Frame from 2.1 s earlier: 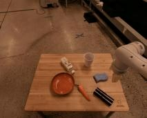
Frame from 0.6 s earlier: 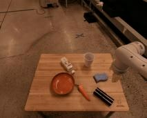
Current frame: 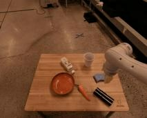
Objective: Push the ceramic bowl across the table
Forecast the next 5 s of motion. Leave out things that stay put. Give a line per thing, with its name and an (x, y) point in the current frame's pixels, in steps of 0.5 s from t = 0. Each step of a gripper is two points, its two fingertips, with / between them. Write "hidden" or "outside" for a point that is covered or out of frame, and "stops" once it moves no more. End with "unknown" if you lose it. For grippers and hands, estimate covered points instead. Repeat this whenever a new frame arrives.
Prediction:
robot's right gripper: (103, 86)/(99, 72) (91, 86)/(86, 73) (81, 87)/(77, 74) (78, 88)/(74, 75) (77, 89)/(73, 76) (74, 89)/(70, 77) (73, 89)/(69, 77) (73, 89)/(69, 77) stops

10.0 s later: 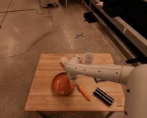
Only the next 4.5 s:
orange ceramic bowl: (64, 83) (65, 83) (65, 83) (65, 82) (66, 82) stops

